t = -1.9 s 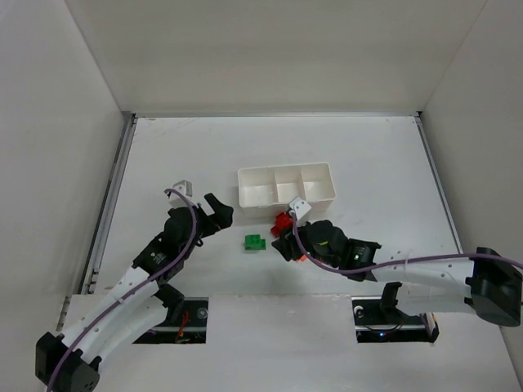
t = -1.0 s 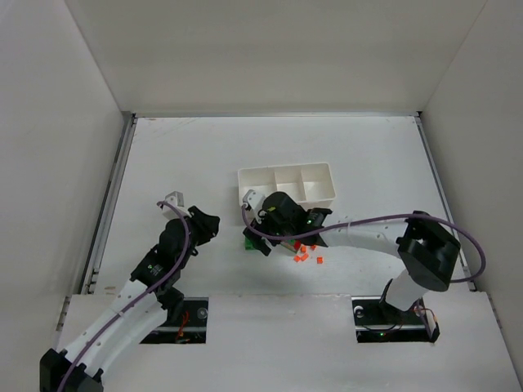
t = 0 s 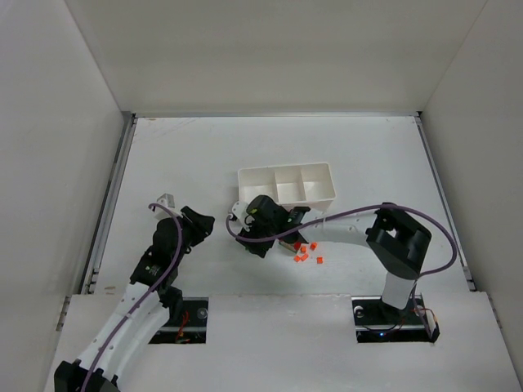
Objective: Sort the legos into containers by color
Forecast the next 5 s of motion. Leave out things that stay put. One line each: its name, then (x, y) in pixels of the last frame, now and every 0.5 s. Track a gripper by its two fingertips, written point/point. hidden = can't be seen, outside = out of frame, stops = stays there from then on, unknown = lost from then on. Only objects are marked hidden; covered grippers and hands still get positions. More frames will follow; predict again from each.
long green lego brick: hidden (249, 238) (249, 213) (248, 197) (250, 192) (252, 191) (256, 191) (253, 187) (266, 182) (289, 178) (293, 190)
small green lego brick: hidden hidden (254, 198) (254, 190) (256, 186) (259, 184) (262, 185) (281, 188) (297, 191) (310, 192) (312, 195)
sloped green lego brick: hidden hidden (257, 202) (259, 192) (260, 188) (263, 186) (266, 187) (287, 189) (303, 190) (317, 191) (319, 194)
robot's left gripper: (203, 223)/(211, 218) (205, 223)/(215, 217) (222, 205)/(235, 199) (243, 206)/(251, 205) (247, 201)/(256, 201) (246, 201)/(257, 202) (254, 199)/(259, 200) (247, 194)/(252, 194) (265, 191)/(269, 191) (290, 183)/(294, 183) (284, 183)/(297, 181)
robot's right gripper: (251, 251)/(257, 236) (248, 243)/(253, 234) (251, 207)/(257, 205) (251, 195)/(257, 197) (253, 191)/(259, 194) (256, 187)/(261, 190) (259, 191)/(264, 195) (283, 187)/(287, 191) (301, 193)/(306, 195) (311, 194)/(318, 197) (310, 197)/(317, 199)

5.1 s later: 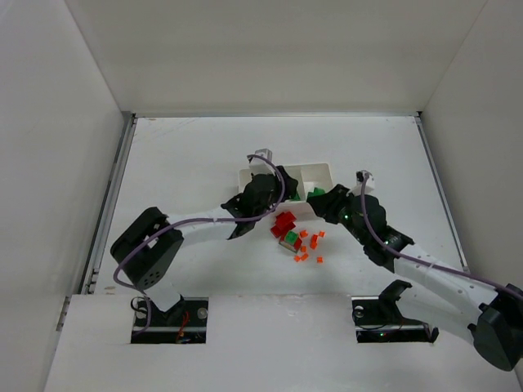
small green lego brick: (311, 195) (291, 190) (282, 186) (275, 182) (273, 180) (271, 179) (270, 177) (268, 177) (270, 179) stops
sloped green lego brick: (319, 194) (297, 189) (288, 186) (281, 184) (278, 182) (277, 181) (276, 180) (274, 179) (276, 181) (277, 183) (279, 184)
robot's left gripper: (283, 182)/(296, 181) (267, 186)/(278, 178) (265, 194)/(269, 185) (265, 192)/(269, 184) (267, 190)/(269, 184) (266, 186)/(268, 182) (264, 185)/(266, 181) (262, 185)/(263, 182) (264, 187)/(265, 183) stops
robot's right gripper: (310, 198)/(316, 200) (290, 192)/(295, 195) (279, 187)/(282, 191) (275, 183)/(276, 188) (272, 182)/(272, 187) (270, 181)/(270, 186) (269, 180)/(268, 186) (272, 180)/(272, 188) (276, 182)/(276, 186) (278, 183)/(278, 188) (278, 186)/(279, 190)

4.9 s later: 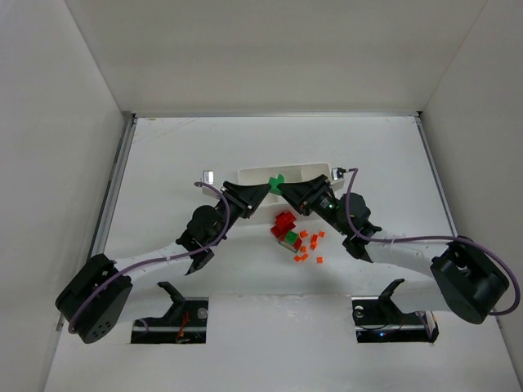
small green lego brick: (273, 182) (262, 179) (258, 182) (260, 190) (270, 191) (283, 185) hidden (284, 200) stops
sloped green lego brick: (278, 185) (287, 184) (294, 180) (296, 177) (295, 183) (294, 189) stops
robot's left gripper: (267, 188)/(269, 184) (264, 188)/(266, 185) (252, 184)/(254, 181) (252, 193)/(256, 190) (260, 194)/(265, 191) (281, 186)/(289, 184) (282, 186)/(294, 185) (271, 183)/(284, 182) (245, 204)/(258, 202) (235, 210)/(247, 206) (234, 212)/(245, 208)
robot's right gripper: (278, 186)/(279, 190) (284, 187)/(284, 191) (294, 184)/(296, 188) (294, 178)/(300, 181) (293, 177)/(304, 181) (315, 192)/(317, 192) (300, 216)/(311, 214) (281, 244)/(299, 235) (280, 242)/(300, 232) (277, 243)/(293, 234) (283, 242)/(292, 238)

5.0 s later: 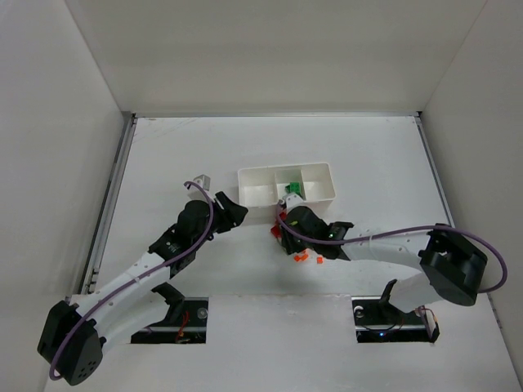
flat green lego plate: (287, 246) (274, 225) (267, 208) (266, 204) (266, 200) (267, 197) (270, 195) (284, 183) (292, 182) (296, 189) (297, 189)
rounded red lego with flower print: hidden hidden (273, 206) (274, 202) (274, 199) (276, 197) (289, 195) (312, 197) (317, 207) (311, 209) (289, 204)
square green lego brick: hidden hidden (281, 204) (282, 200) (283, 198) (285, 196) (298, 195) (321, 197) (326, 206) (319, 208) (297, 204)
robot's left gripper: (234, 212)/(245, 208) (238, 209)/(249, 205) (258, 211)/(263, 210) (263, 214)/(270, 214) (266, 210)/(273, 211) (268, 206)/(273, 206) (267, 204)/(272, 204) (284, 194)/(288, 194) (290, 188)/(295, 188) (285, 187)/(297, 184) (272, 203)/(281, 196)
robot's right gripper: (283, 242)/(291, 238) (279, 213)/(287, 211) (272, 204)/(279, 205) (273, 201)/(280, 202) (273, 198)/(278, 200) (275, 196)/(278, 200) (290, 192)/(293, 195) (311, 194)/(316, 197) (316, 205)/(322, 207) (311, 208)/(318, 210) (288, 198)/(293, 201)

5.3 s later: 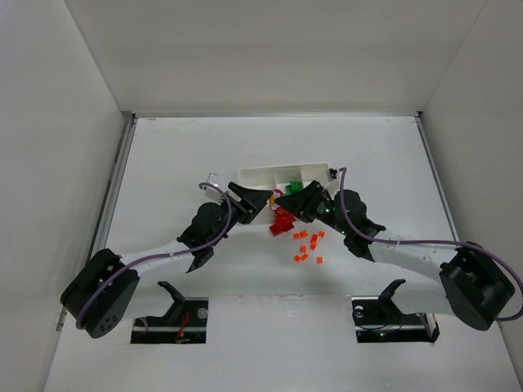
rounded red lego with flower print: (277, 202) (269, 202) (267, 203) (266, 204) (265, 206) (264, 205) (256, 204) (255, 202) (257, 198) (264, 195) (280, 193)
square green lego brick: (285, 201) (279, 200) (276, 201) (275, 203) (276, 204) (280, 202) (287, 192) stops
robot's left gripper: (265, 200)/(271, 191) (265, 194)/(267, 187) (264, 192)/(266, 187) (261, 193)/(262, 188) (260, 196)/(262, 191) (258, 196)/(259, 191) (251, 196)/(253, 192) (246, 190)/(250, 187) (247, 191)/(252, 187) (258, 184)/(264, 181) (268, 182)/(276, 179)
robot's right gripper: (276, 200)/(280, 203) (267, 200)/(269, 204) (265, 199)/(267, 203) (269, 199)/(272, 205) (272, 199)/(274, 203) (277, 197)/(279, 201) (285, 191)/(289, 194) (286, 181)/(293, 184) (286, 183)/(300, 187) (290, 178)/(307, 182) (307, 186)/(318, 188)

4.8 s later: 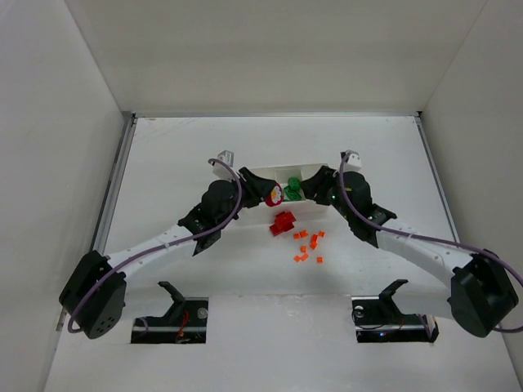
rounded red lego with flower print: (274, 194) (292, 189) (311, 190) (315, 190) stops
stepped red lego block: (282, 224) (282, 224) (282, 224) (282, 224) (282, 224) (282, 224) (281, 224) (279, 225) (271, 224) (254, 203) (254, 203)
robot's left gripper: (266, 183)/(274, 181) (286, 177)/(294, 176) (309, 177)/(318, 177) (302, 173)/(318, 171) (269, 191)/(281, 190) (246, 208)/(257, 205) (240, 215)/(250, 212) (242, 222)/(252, 220) (245, 232)/(256, 229) (251, 230)/(261, 226) (245, 228)/(255, 224)
robot's right gripper: (301, 183)/(312, 185) (325, 185)/(336, 189) (333, 184)/(343, 188) (333, 186)/(341, 189) (289, 210)/(308, 208) (272, 220)/(296, 216) (274, 225)/(296, 221) (275, 225)/(290, 222) (274, 228)/(288, 226) (281, 228)/(284, 228) (282, 222)/(294, 222)

